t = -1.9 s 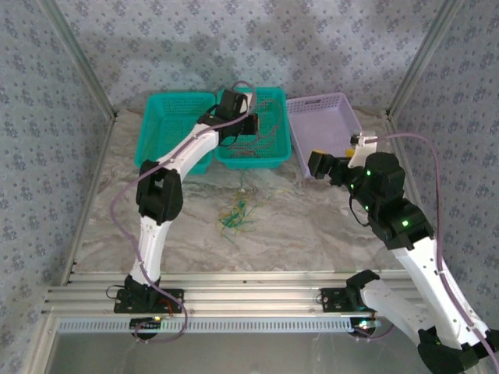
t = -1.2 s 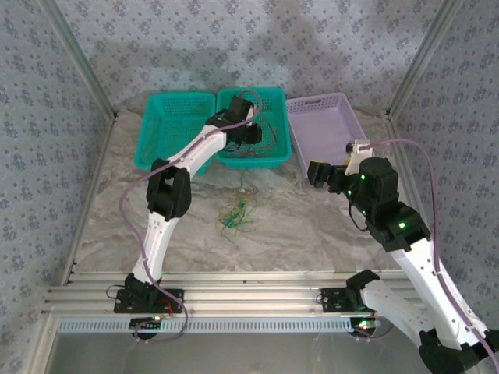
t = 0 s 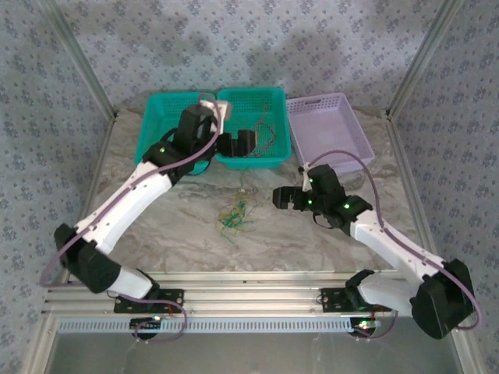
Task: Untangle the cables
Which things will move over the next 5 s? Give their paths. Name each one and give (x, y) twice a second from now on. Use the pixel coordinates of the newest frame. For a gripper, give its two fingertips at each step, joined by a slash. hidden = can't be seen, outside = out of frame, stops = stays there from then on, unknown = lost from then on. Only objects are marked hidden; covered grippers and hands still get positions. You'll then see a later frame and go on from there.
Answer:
yellow cable: (237, 210) (237, 210) (237, 210) (237, 210) (240, 210) (243, 209) (246, 209) (250, 205) (254, 201) (261, 194) (274, 182)
green and yellow cable bundle: (236, 217) (236, 217) (236, 217) (236, 217) (239, 218) (242, 218) (245, 218) (233, 216) (221, 214) (213, 215) (210, 217)
robot's left gripper: (225, 134)/(252, 136) (197, 186)/(223, 185) (194, 213)/(219, 209) (200, 225)/(224, 220) (207, 230)/(230, 224) (221, 218)/(235, 214) (231, 217)/(233, 216) (229, 214)/(229, 214) (199, 207)/(199, 207) (190, 212)/(190, 212) (187, 214)/(187, 214)
robot's right gripper: (276, 195)/(300, 195) (256, 206)/(275, 207) (250, 204)/(262, 207) (250, 203)/(252, 203) (250, 198)/(251, 198) (249, 198)/(249, 198) (249, 198)/(249, 198) (262, 190)/(262, 190) (300, 174)/(300, 174) (321, 161)/(322, 161) (354, 138)/(354, 139)

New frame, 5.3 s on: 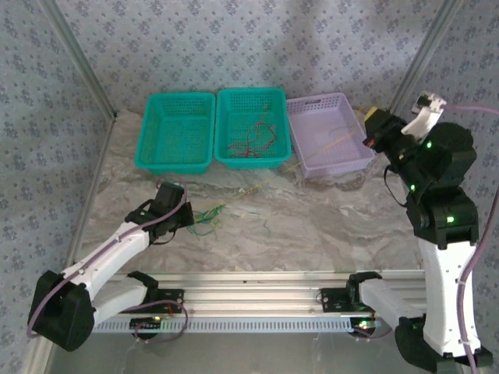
yellow cable: (281, 174) (264, 182) (248, 191) (235, 199) (233, 199) (232, 199) (233, 198) (240, 192) (264, 179) (282, 179) (286, 163)
green and yellow cable bundle: (210, 217) (218, 214) (225, 210) (230, 206) (229, 205) (228, 205) (229, 204) (229, 203) (221, 208) (216, 213) (218, 215)
robot's left gripper: (186, 214)/(186, 214) (187, 212)/(187, 212) (205, 202)/(205, 202) (210, 198)/(210, 198) (209, 195)/(209, 195) (210, 195)/(210, 195) (211, 195)/(211, 195) (208, 196)/(208, 196) (197, 204)/(197, 204) (190, 208)/(190, 208) (196, 210)/(196, 210)
robot's right gripper: (372, 110)/(372, 110) (362, 80)/(362, 80) (291, 146)/(291, 146) (268, 168)/(281, 168) (244, 190)/(256, 188) (239, 206)/(248, 205) (239, 203)/(245, 203) (263, 188)/(263, 188) (307, 171)/(307, 171) (337, 163)/(337, 163) (320, 152)/(320, 152)

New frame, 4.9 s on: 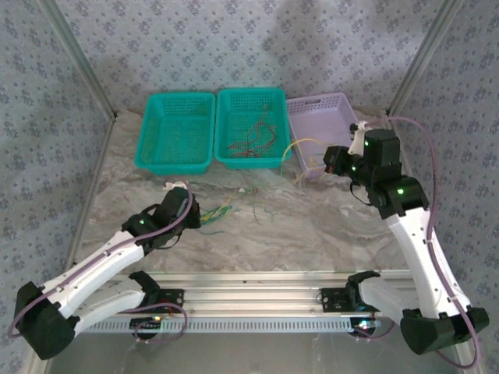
yellow cable: (285, 166) (286, 151) (279, 146) (274, 144) (270, 144) (266, 145) (264, 146) (265, 146) (265, 145) (275, 145) (291, 149)
green and yellow cable bundle: (217, 215) (223, 217) (229, 219) stops
robot's left gripper: (193, 210)/(193, 210) (200, 211)/(200, 211) (205, 215)/(205, 215) (213, 199)/(235, 199) (242, 190)/(260, 199) (262, 184)/(278, 195) (273, 187)/(282, 192) (275, 186)/(284, 193) (281, 186)/(286, 190) (280, 192)/(280, 192) (252, 189)/(252, 189)
robot's right gripper: (327, 152)/(327, 153) (330, 139)/(331, 139) (322, 120)/(323, 119) (306, 125)/(306, 125) (299, 125)/(299, 125) (292, 126)/(293, 126) (290, 127)/(290, 127) (290, 127)/(290, 127) (289, 127)/(289, 127) (302, 124)/(302, 124) (345, 125)/(346, 125)

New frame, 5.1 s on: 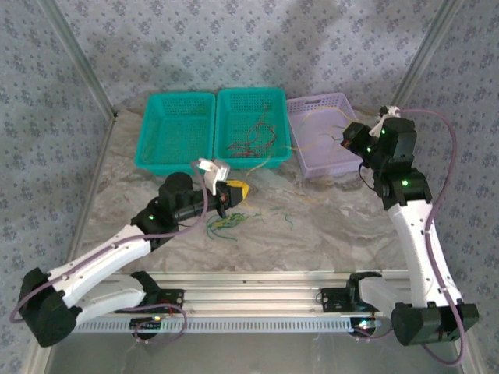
yellow cable: (295, 150) (288, 155) (252, 174) (201, 201) (261, 148) (302, 105) (315, 113) (322, 122) (321, 132) (320, 139) (317, 143)
robot's left gripper: (247, 187)/(247, 187) (228, 182)/(228, 182) (200, 173)/(200, 173) (199, 156)/(199, 156) (238, 114)/(238, 114) (292, 37)/(292, 37) (308, 28)/(308, 28) (315, 54)/(315, 54) (320, 66)/(320, 66) (319, 98)/(328, 105) (318, 102)/(338, 117)
robot's right gripper: (349, 127)/(349, 127) (358, 130)/(358, 130) (358, 131)/(358, 131) (339, 125)/(339, 125) (329, 124)/(342, 131) (347, 132)/(367, 143) (357, 152)/(380, 163) (349, 163)/(373, 171) (344, 167)/(367, 174) (341, 169)/(365, 176) (341, 170)/(364, 176)

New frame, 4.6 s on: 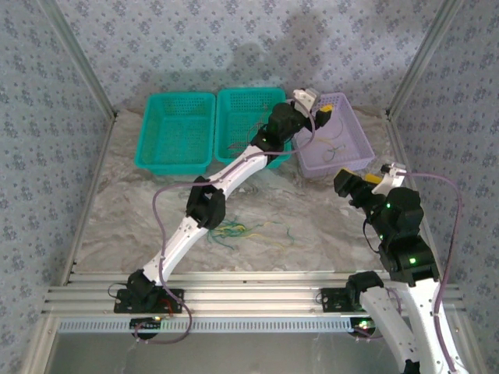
yellow cable: (320, 140) (316, 144) (313, 148) (312, 149) (312, 149) (312, 149) (312, 148) (313, 148) (322, 148) (329, 147) (326, 148)
robot's left gripper: (317, 97)/(330, 106) (320, 107)/(340, 122) (301, 62)/(327, 73) (250, 80)/(281, 88) (192, 132)/(223, 136) (173, 140)/(206, 143) stops
robot's right gripper: (341, 169)/(365, 176) (341, 170)/(364, 177) (322, 180)/(345, 188) (284, 190)/(307, 189) (280, 186)/(297, 183) (282, 190)/(295, 187) (286, 190)/(287, 190) (291, 167)/(291, 167) (332, 120)/(332, 120) (314, 132)/(328, 136) (300, 129)/(316, 134)

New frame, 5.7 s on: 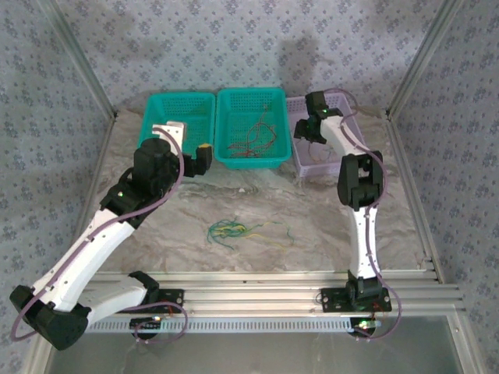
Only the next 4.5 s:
yellow cable: (322, 148) (327, 147) (333, 146) stops
robot's left gripper: (172, 141)/(205, 146) (173, 142)/(206, 147) (173, 142)/(205, 146) (175, 143)/(207, 147) (182, 148)/(213, 150) (188, 198)/(214, 194) (186, 230)/(212, 222) (194, 228)/(217, 221) (201, 232)/(218, 227) (207, 229)/(217, 226)
robot's right gripper: (300, 135)/(316, 138) (311, 140)/(326, 143) (338, 133)/(339, 133) (336, 108)/(351, 114) (308, 115)/(327, 121) (276, 192)/(292, 192) (276, 235)/(292, 231) (279, 230)/(295, 227) (277, 230)/(291, 227) (279, 230)/(290, 227)

